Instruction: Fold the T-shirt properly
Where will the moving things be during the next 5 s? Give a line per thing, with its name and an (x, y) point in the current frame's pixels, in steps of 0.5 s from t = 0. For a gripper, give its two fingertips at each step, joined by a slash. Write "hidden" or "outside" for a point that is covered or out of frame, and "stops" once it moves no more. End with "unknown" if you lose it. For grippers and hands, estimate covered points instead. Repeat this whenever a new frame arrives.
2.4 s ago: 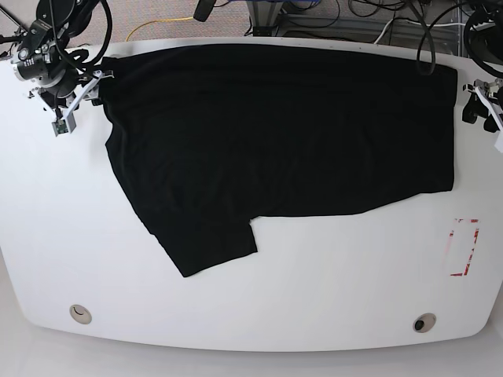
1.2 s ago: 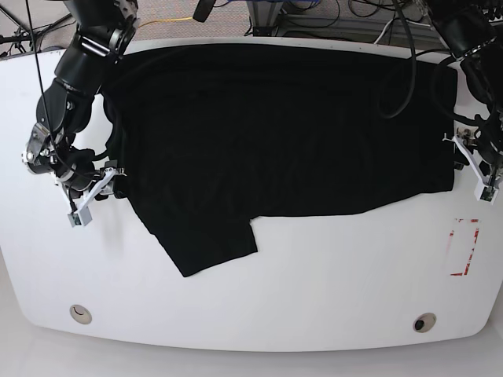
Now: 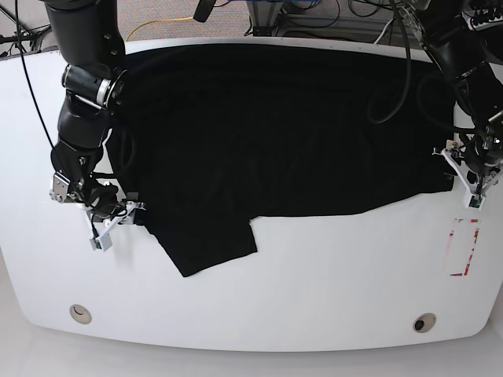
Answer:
black T-shirt: (270, 140) (270, 140) (270, 140) (270, 140) (270, 143) (270, 145) (273, 142) (273, 126) (275, 110) (271, 101) (274, 96)
robot's left gripper: (465, 185)/(447, 181) (473, 201)/(453, 197) (484, 188)/(460, 189) (464, 183)/(442, 188) (442, 191)/(434, 193) (438, 205)/(437, 205) (447, 203)/(446, 203) (446, 190)/(445, 190) (448, 179)/(446, 178) (449, 155)/(448, 154) (460, 144)/(449, 138)
robot's right gripper: (145, 224)/(130, 222) (174, 227)/(158, 226) (174, 224)/(171, 223) (176, 223)/(175, 223) (176, 223)/(175, 223) (165, 234)/(165, 234) (140, 231)/(139, 231) (115, 188)/(114, 188) (122, 140)/(121, 140) (122, 112)/(122, 112) (138, 97)/(110, 106)

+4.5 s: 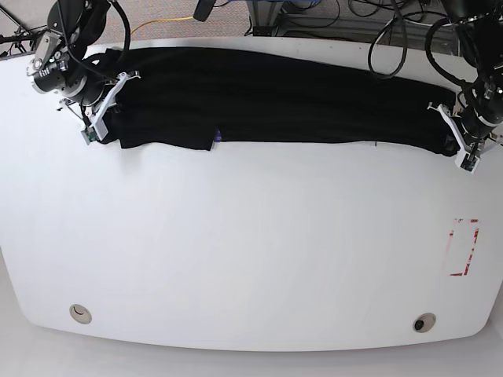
robot's left gripper: (449, 155)/(448, 154) (460, 144)/(449, 138) (458, 158)/(440, 150) outside/(489, 125) (484, 119)/(469, 118) (482, 121)/(465, 120) (483, 128)/(466, 127) (478, 136)/(462, 136) (471, 119)/(454, 121) (457, 119)/(441, 119) (449, 115)/(445, 115)
robot's right gripper: (122, 112)/(122, 112) (138, 97)/(110, 106) (139, 120)/(104, 130) (153, 117)/(145, 120) (168, 108)/(159, 112) stops

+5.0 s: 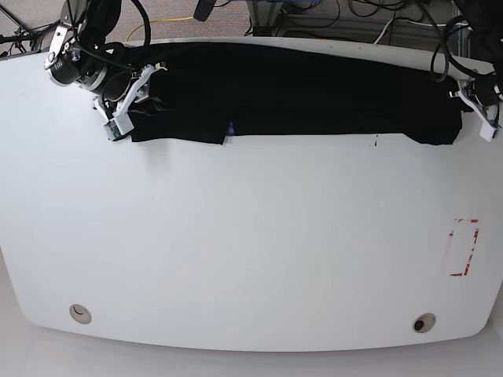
black T-shirt: (275, 94) (275, 99) (273, 101) (261, 106) (249, 110) (239, 114) (235, 115) stops
robot's left gripper: (449, 115)/(445, 115) (444, 138)/(441, 137) (439, 143)/(437, 141) (387, 151)/(384, 149) (327, 139)/(325, 137) (303, 133)/(302, 131) (274, 157)/(259, 135) (268, 166)/(252, 141) (340, 131)/(340, 130) (379, 128)/(378, 127) (423, 139)/(422, 139)
robot's right gripper: (168, 110)/(160, 114) (167, 110)/(159, 114) (165, 103)/(158, 104) (167, 115)/(160, 117) (172, 122)/(166, 123) (173, 122)/(166, 124) (173, 122)/(166, 124) (173, 124)/(166, 125) (181, 126)/(157, 133) (225, 117)/(200, 133) (269, 96)/(247, 117)

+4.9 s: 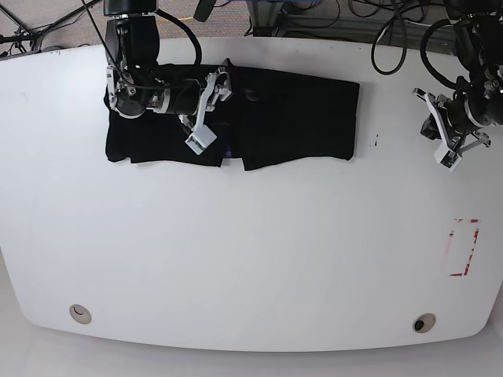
black T-shirt: (232, 115) (232, 115) (228, 114) (225, 112) (225, 112) (225, 112) (225, 112) (226, 112) (231, 112) (236, 112) (240, 108)
robot's left gripper: (423, 140)/(422, 139) (423, 135)/(422, 134) (423, 135)/(422, 135) (422, 135)/(421, 134) (389, 149)/(388, 149) (336, 149)/(335, 148) (321, 132)/(320, 132) (326, 125)/(326, 125) (327, 126)/(326, 125) (339, 129)/(338, 128) (342, 131)/(342, 131)
robot's right gripper: (261, 100)/(238, 121) (282, 105)/(267, 116) (281, 108)/(280, 108) (265, 96)/(263, 98) (264, 79)/(241, 92) (182, 120)/(154, 131) (127, 151)/(105, 151) (114, 145)/(95, 138) (132, 133)/(110, 131) (160, 133)/(140, 132) (158, 121)/(156, 121)

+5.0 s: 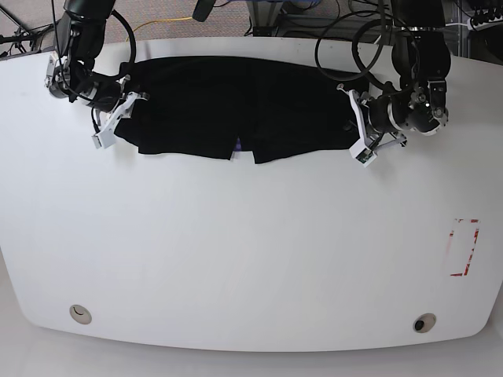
black T-shirt: (240, 108) (229, 136) (240, 159) (241, 161) (238, 159) (238, 159) (239, 158) (240, 158) (241, 157) (242, 156) (242, 153)
robot's left gripper: (342, 131)/(342, 131) (332, 150)/(331, 150) (308, 174)/(307, 173) (290, 173)/(290, 173) (290, 174)/(289, 173) (289, 174)/(289, 173) (284, 176)/(283, 175) (292, 193)/(292, 192) (356, 206)/(356, 205) (389, 200)/(388, 200) (385, 191)/(385, 191)
robot's right gripper: (158, 121)/(156, 121) (154, 154)/(151, 155) (195, 179)/(192, 181) (245, 194)/(242, 196) (262, 185)/(223, 207) (285, 191)/(249, 212) (233, 222)/(200, 235) (211, 184)/(181, 197) (241, 164)/(214, 181) (299, 125)/(283, 150) (290, 152)/(271, 179)

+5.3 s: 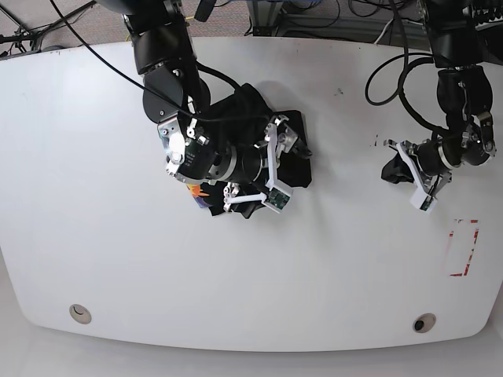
black T-shirt: (242, 153) (242, 153) (243, 152) (240, 167) (250, 170) (252, 169) (253, 169) (254, 168) (252, 168) stops
robot's left gripper: (385, 186)/(385, 186) (385, 179)/(384, 178) (385, 178)/(384, 178) (384, 178)/(384, 178) (382, 172)/(382, 171) (373, 164)/(372, 164) (374, 172)/(373, 171) (369, 172)/(369, 171) (344, 171)/(343, 170) (308, 161)/(307, 160) (295, 162)/(294, 161)
robot's right gripper: (308, 159)/(282, 196) (301, 167)/(283, 188) (295, 182)/(294, 184) (273, 221)/(272, 222) (299, 222)/(296, 226) (325, 207)/(294, 232) (282, 171)/(264, 188) (289, 143)/(284, 148) (307, 150)/(302, 155) (235, 209)/(229, 214) (232, 207)/(226, 210)

